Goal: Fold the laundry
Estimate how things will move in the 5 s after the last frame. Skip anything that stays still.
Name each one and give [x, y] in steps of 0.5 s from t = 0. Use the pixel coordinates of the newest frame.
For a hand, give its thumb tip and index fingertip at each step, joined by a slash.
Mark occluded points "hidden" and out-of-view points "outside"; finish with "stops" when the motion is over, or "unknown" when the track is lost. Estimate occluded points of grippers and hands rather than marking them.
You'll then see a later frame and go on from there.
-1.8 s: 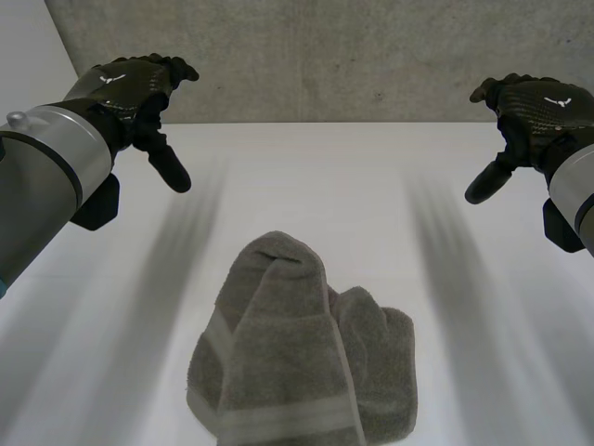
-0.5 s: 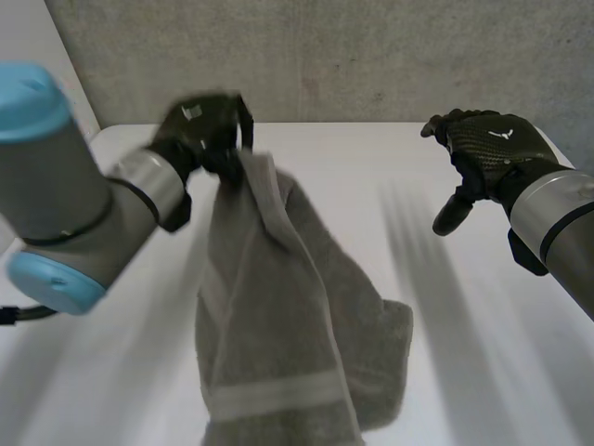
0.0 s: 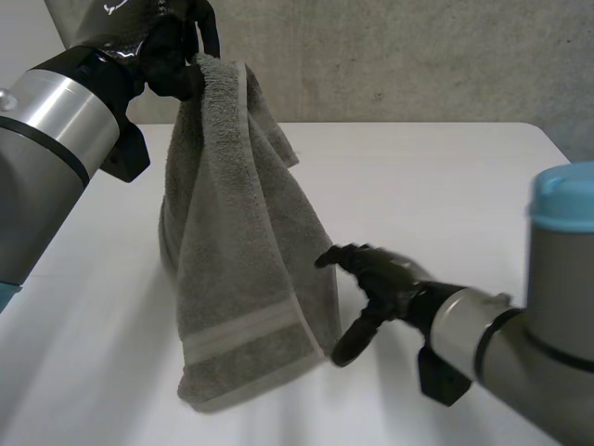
gray towel: [242, 246] [241, 246] [239, 246] [240, 231] [240, 155] [241, 79] [276, 244] [295, 266] stops
left robot hand: [197, 85]/[214, 59] [193, 86]/[208, 60] [189, 86]/[203, 60] [189, 85]/[203, 59] outside outside [184, 324]/[200, 303] [189, 280]/[213, 197] [217, 269]/[252, 219] [218, 273]/[245, 240] [208, 264]/[228, 243]
right robot hand: [339, 360]/[317, 264] [321, 350]/[308, 262] [300, 338]/[296, 255] [283, 294]/[286, 215] [334, 161]/[331, 112] [385, 28]/[376, 9] [390, 282]/[368, 255] [425, 314]/[403, 289] [424, 321]/[402, 298] stops

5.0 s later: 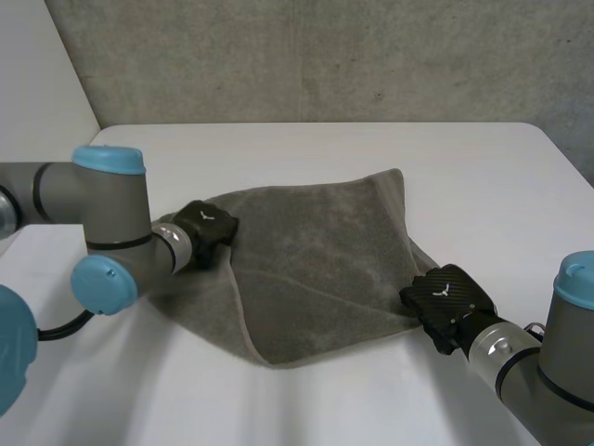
gray towel: [293, 267] [289, 267] [289, 267] [289, 267] [293, 262] [301, 218] [305, 222] [287, 85] [287, 170] [287, 213] [286, 225]
left robot hand: [208, 264]/[228, 243] [142, 270]/[162, 247] [186, 267]/[211, 224] [196, 282]/[224, 242] [193, 256]/[208, 237] [107, 191]/[122, 174] [62, 181]/[76, 165] outside [135, 216]/[144, 202] [110, 213]/[119, 200] [85, 211]/[94, 199]
right robot hand: [424, 321]/[403, 298] [424, 321]/[403, 297] [425, 321]/[404, 297] [426, 323]/[405, 301] [426, 324]/[404, 301] [486, 206]/[461, 184] [514, 156]/[486, 132] outside [408, 249]/[385, 228] [426, 269]/[411, 236] [442, 291]/[433, 248]

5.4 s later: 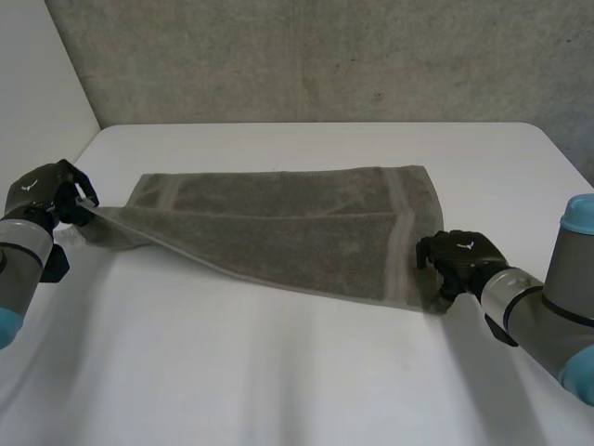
gray towel: [288, 230] [288, 230] [288, 229] [285, 226] [281, 221] [273, 216] [265, 211] [256, 206] [259, 208] [262, 211] [264, 212]
left robot hand: [88, 217]/[97, 204] [89, 218]/[99, 205] [90, 218]/[100, 205] [91, 218]/[100, 206] [91, 214]/[101, 200] [91, 180]/[106, 164] [91, 139]/[112, 121] [91, 98]/[118, 77] [94, 94]/[120, 74] [97, 90]/[123, 71] [98, 88]/[124, 69]
right robot hand: [440, 305]/[421, 266] [443, 313]/[423, 268] [443, 309]/[424, 265] [435, 285]/[420, 255] [458, 263]/[445, 241] [423, 271]/[413, 234] [373, 286]/[365, 230] [322, 301]/[317, 226] [312, 302]/[308, 238] [302, 303]/[300, 251] [296, 304]/[294, 258]

